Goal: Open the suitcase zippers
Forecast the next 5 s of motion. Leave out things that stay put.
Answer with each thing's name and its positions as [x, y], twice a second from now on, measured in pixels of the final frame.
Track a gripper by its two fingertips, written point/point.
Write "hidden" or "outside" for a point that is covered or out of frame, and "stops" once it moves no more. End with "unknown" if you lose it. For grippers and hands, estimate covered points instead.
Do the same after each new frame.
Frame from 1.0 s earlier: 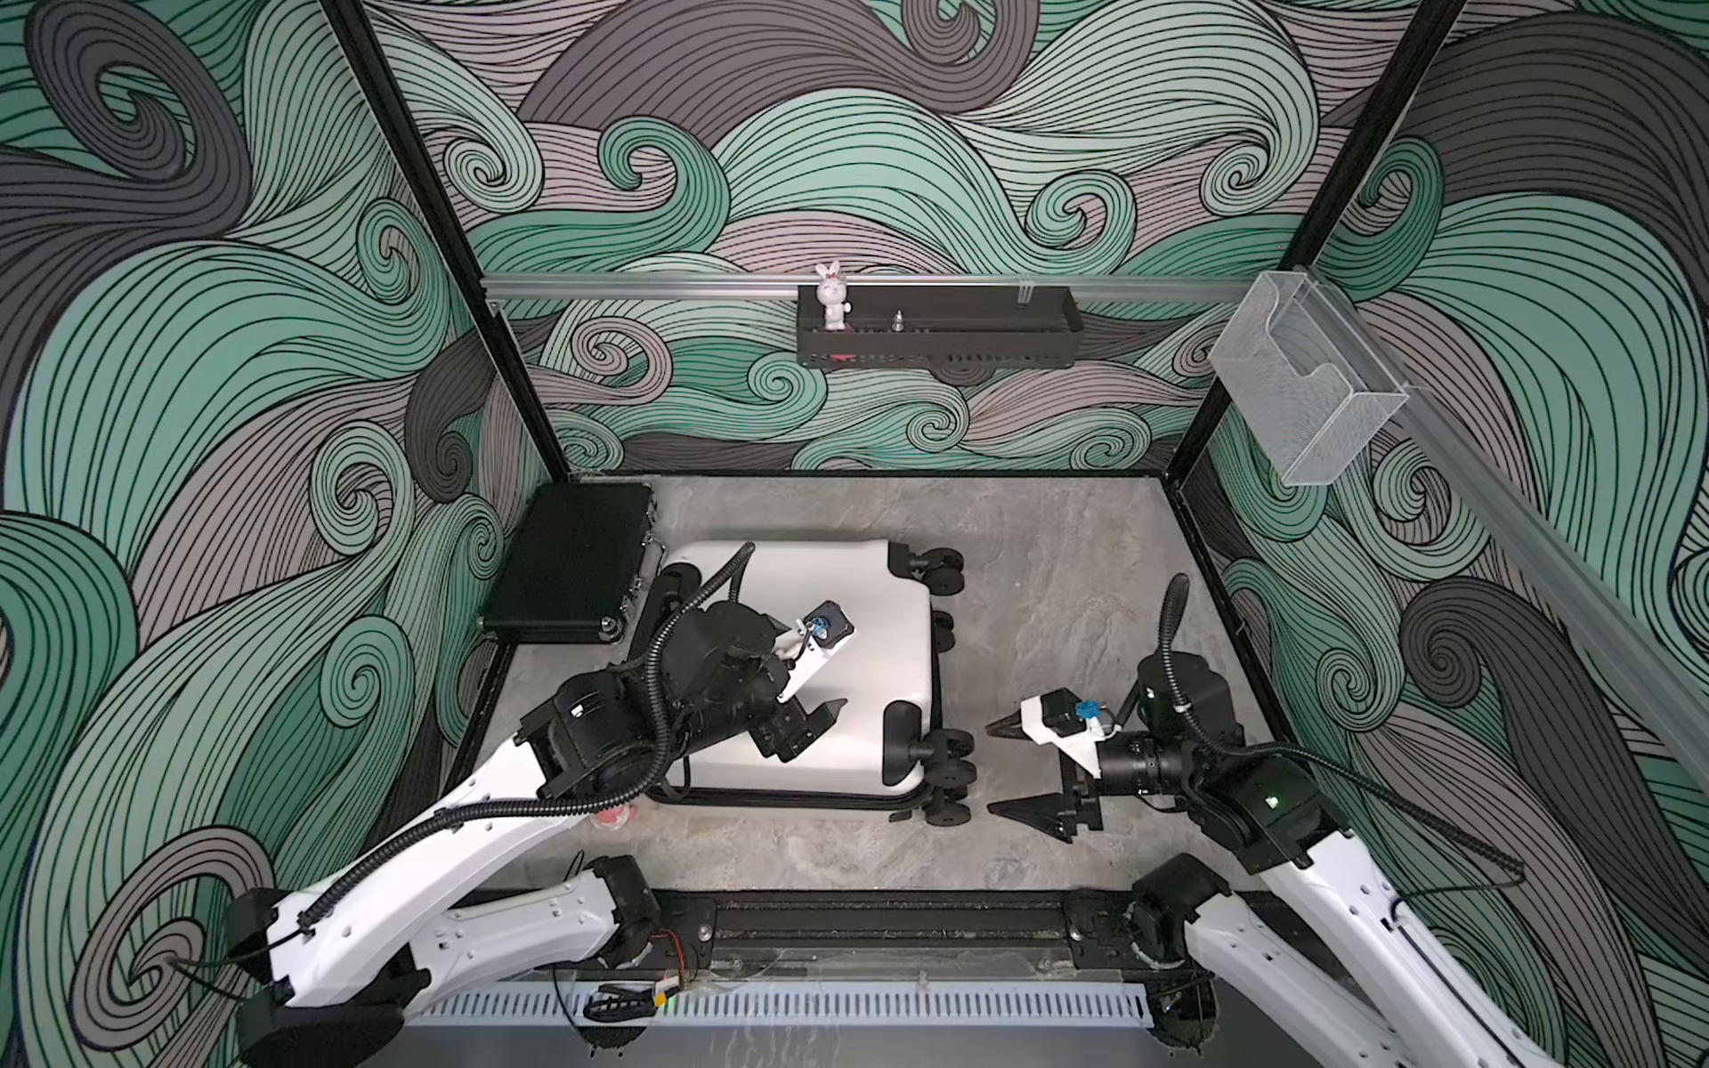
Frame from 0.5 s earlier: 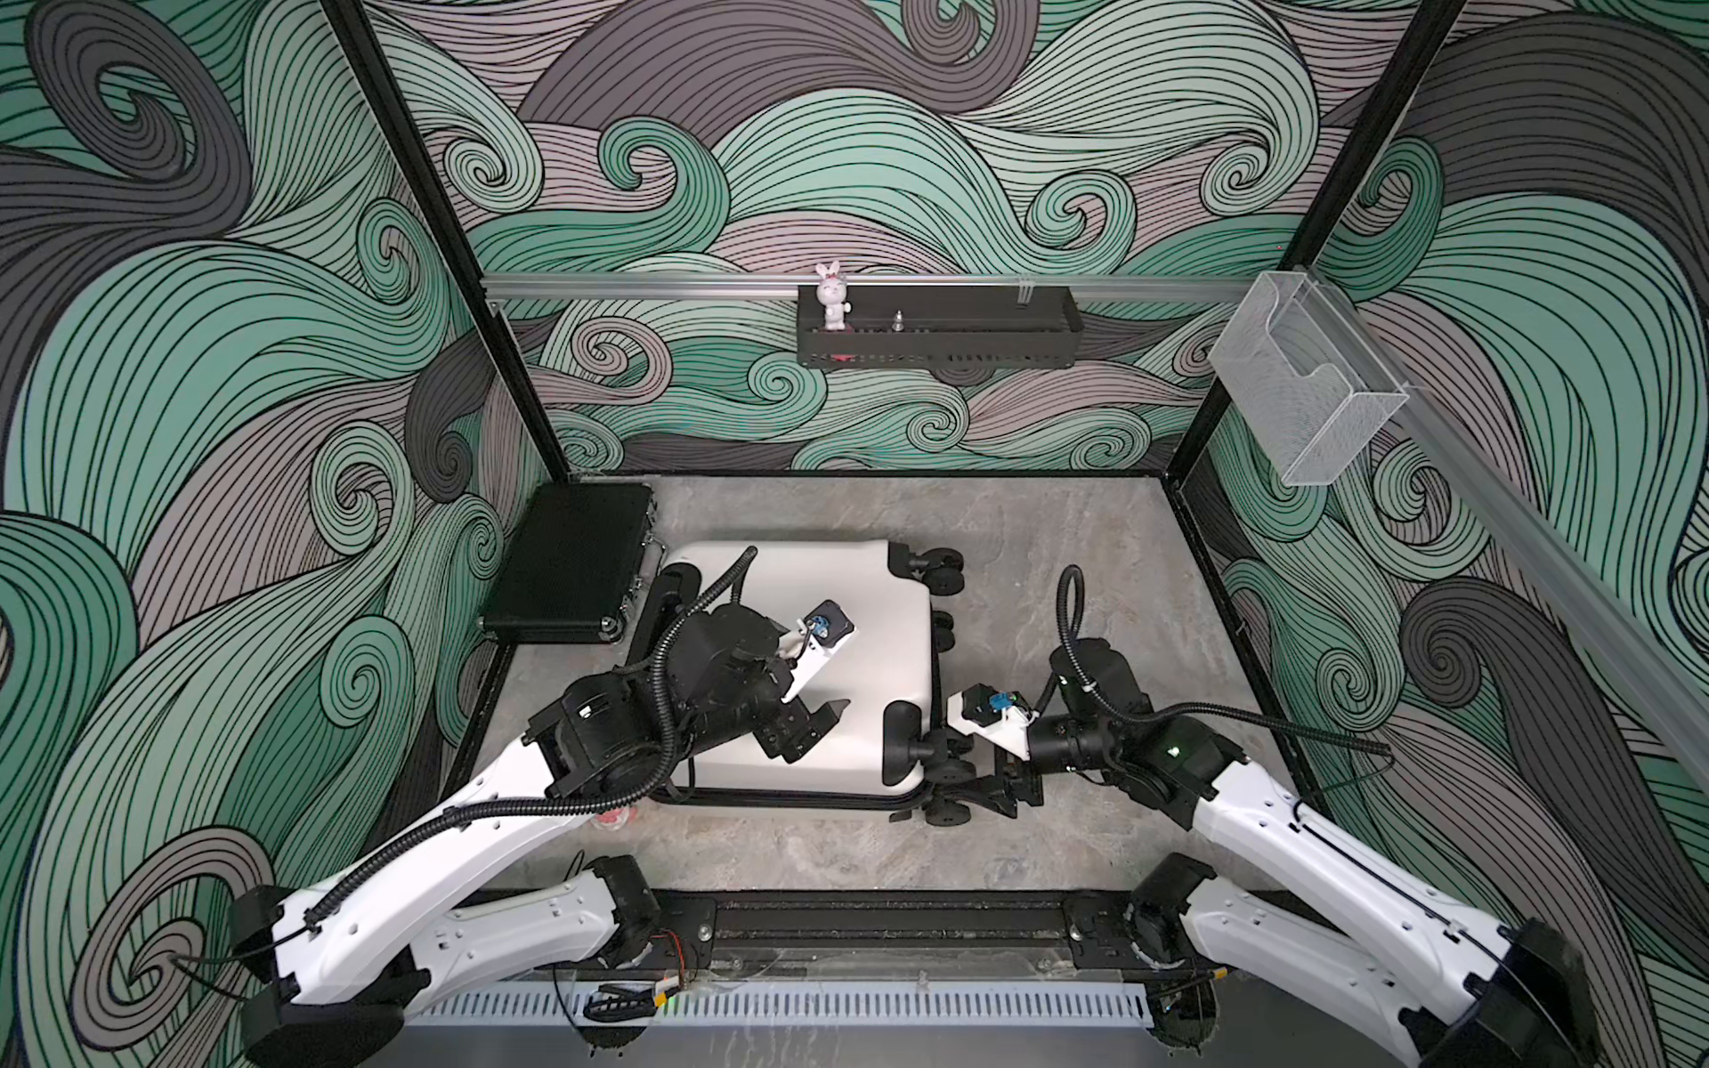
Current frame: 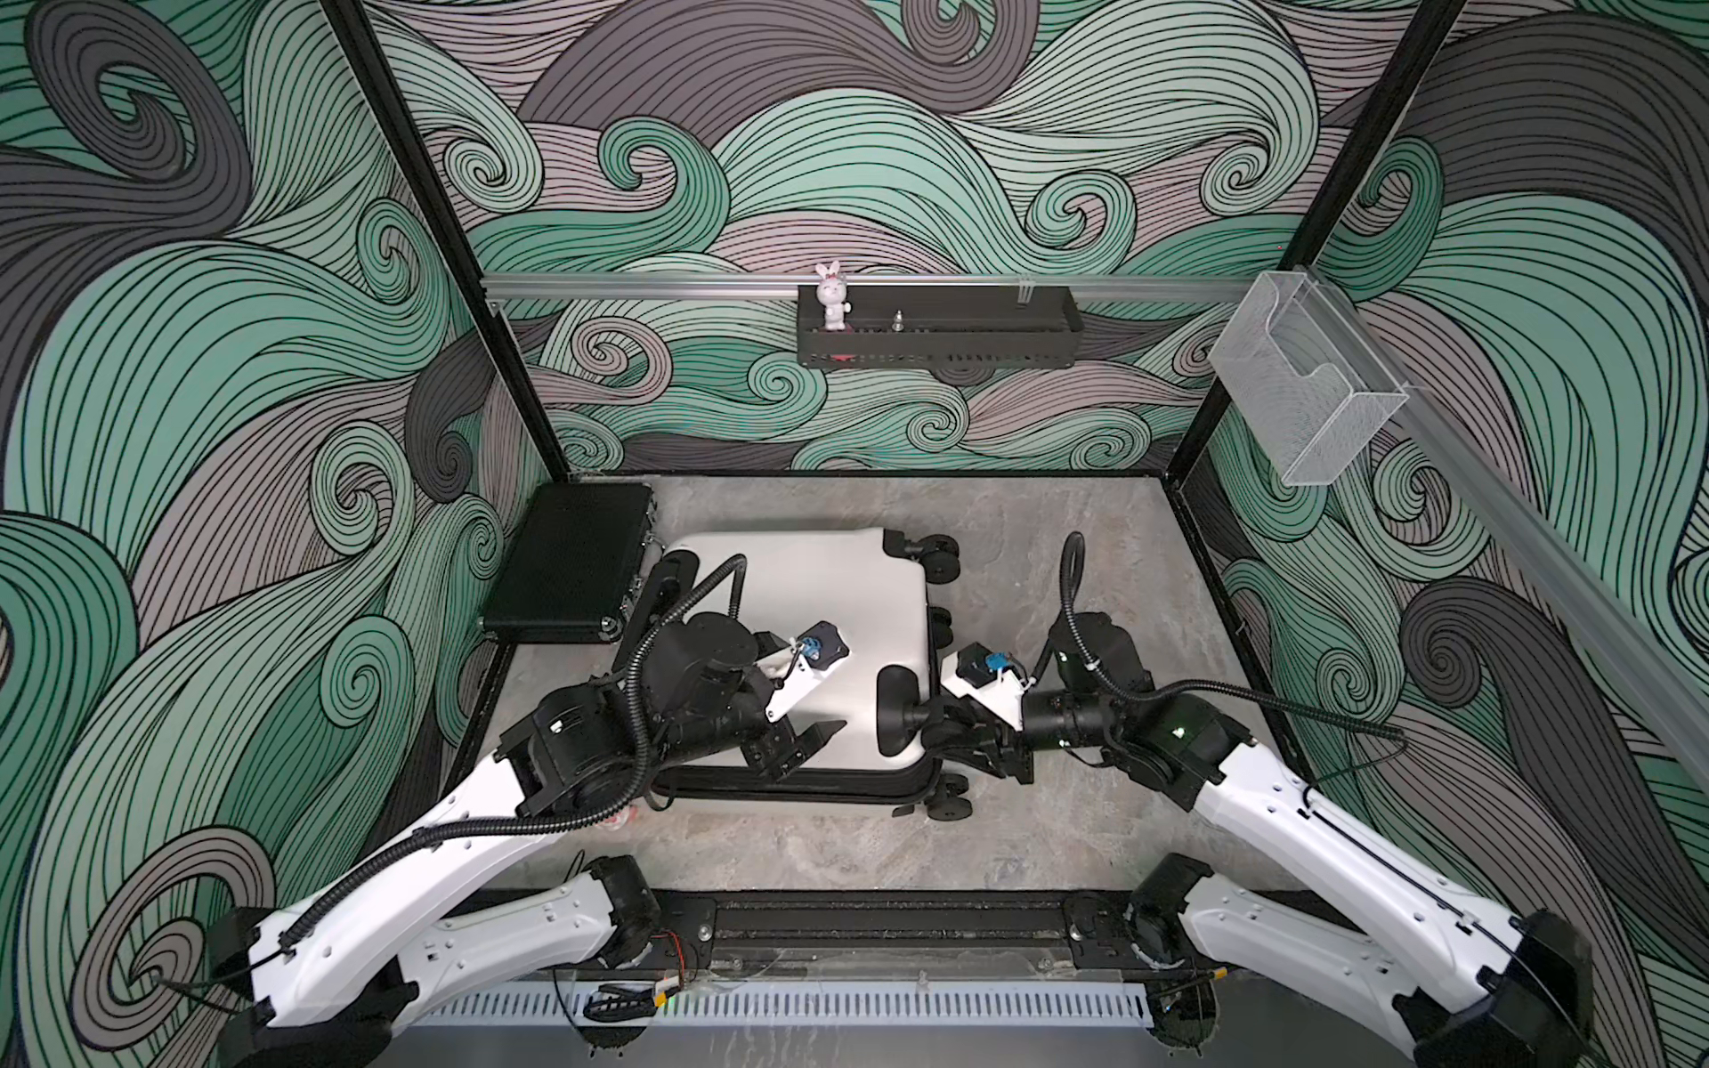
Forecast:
white hard-shell suitcase: [796, 665] [816, 617] [823, 600] [825, 593] [863, 595] [863, 619] [871, 638] [896, 654] [910, 652] [913, 622] [913, 614]
robot's left gripper: [808, 661]/[841, 722] [794, 700]/[804, 766] [804, 714]/[792, 767] [815, 733]/[812, 745] [789, 781]/[788, 784] [746, 831]/[744, 835] [732, 834]/[731, 838] [716, 827]/[713, 833] [740, 803]/[738, 809] [801, 746]/[797, 765] [698, 603]/[762, 641]
robot's right gripper: [930, 743]/[934, 713] [930, 557]/[944, 542] [944, 523]/[959, 512] [956, 515]/[970, 507] [1038, 459]/[1051, 464] [1043, 501]/[1055, 506] [1096, 546]/[1110, 554] [1138, 587]/[1148, 605] [1146, 603]/[1152, 625] [1161, 616]/[1176, 659] [1102, 609]/[1156, 635]

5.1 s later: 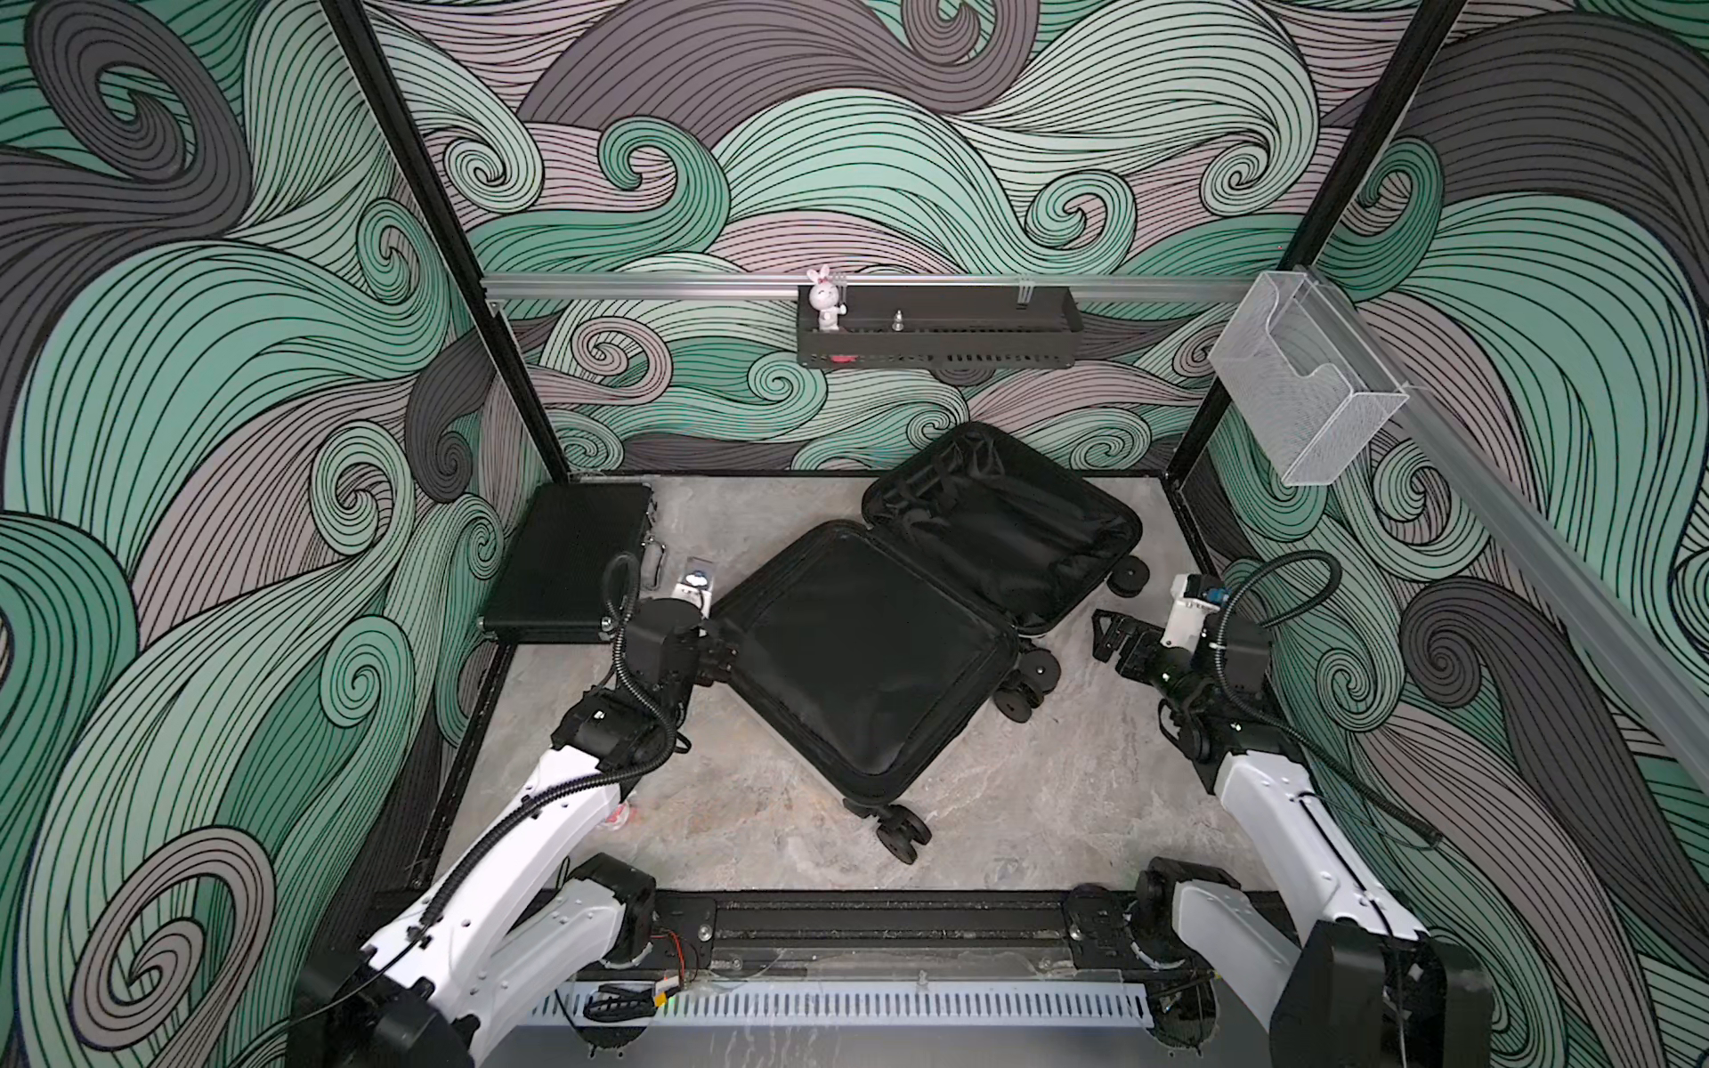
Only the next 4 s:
robot's left gripper: [650, 604]/[722, 621] [574, 656]/[642, 637] [599, 635]/[663, 620] stops
robot's right gripper: [1097, 613]/[1155, 633] [1085, 618]/[1145, 628] [1060, 608]/[1120, 610] stops

